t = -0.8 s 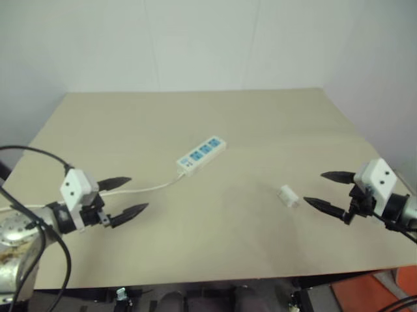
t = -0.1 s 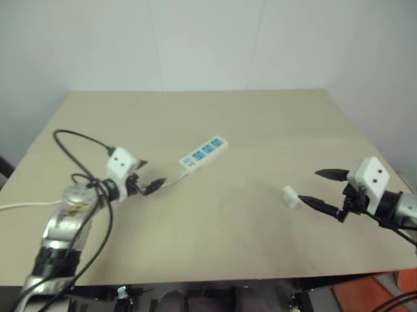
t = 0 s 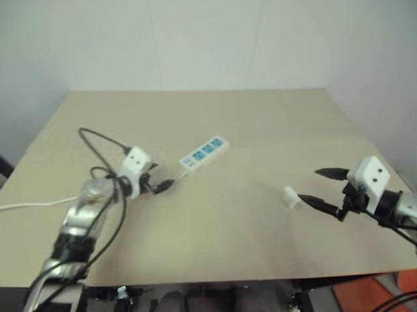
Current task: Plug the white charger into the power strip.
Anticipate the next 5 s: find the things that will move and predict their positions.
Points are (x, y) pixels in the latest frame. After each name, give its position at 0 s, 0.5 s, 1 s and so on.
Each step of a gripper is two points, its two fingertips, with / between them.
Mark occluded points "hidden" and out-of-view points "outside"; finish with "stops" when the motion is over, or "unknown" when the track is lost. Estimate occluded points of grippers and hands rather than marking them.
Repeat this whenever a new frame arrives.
white power strip with blue sockets: (203, 155) (205, 174) (208, 192) (210, 198) (210, 198) (217, 206) (224, 215) (227, 218) (227, 218) (226, 220) (225, 222)
white charger: (291, 197) (291, 197) (291, 197) (291, 197) (291, 197) (291, 197) (291, 197) (291, 197) (297, 200) (268, 181) (237, 179)
left gripper: (158, 164)/(175, 180) (169, 186)/(178, 196) (173, 203)/(176, 214) (180, 185)/(190, 211) (190, 192)/(200, 217) (197, 197)/(204, 223) (204, 202)/(208, 228) (207, 204)/(209, 229) (208, 207)/(211, 233) (207, 207)/(209, 233) (205, 207)/(208, 233)
right gripper: (315, 172)/(298, 195) (314, 173)/(297, 197) (313, 174)/(296, 198) (313, 174)/(296, 198) (311, 172)/(294, 197) (299, 171)/(288, 187) (287, 170)/(281, 177) (291, 185)/(287, 190) (295, 194)/(281, 201) (265, 172)/(254, 180) (232, 170)/(226, 180)

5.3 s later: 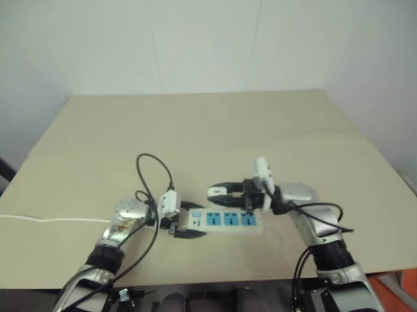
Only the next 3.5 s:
white charger: (217, 195) (214, 198) (212, 203) (210, 205) (211, 207) (213, 210) stops
left gripper: (204, 207)/(207, 233) (203, 207)/(206, 234) (203, 207)/(206, 234) (203, 207)/(206, 234) (203, 208)/(206, 235) (204, 209)/(206, 236) (204, 211)/(207, 237) (193, 204)/(196, 231)
right gripper: (210, 187)/(207, 198) (207, 189)/(204, 200) (206, 194)/(202, 206) (204, 196)/(201, 208) (207, 198)/(202, 212) (212, 201)/(206, 218) (216, 205)/(210, 224) (238, 203)/(235, 226)

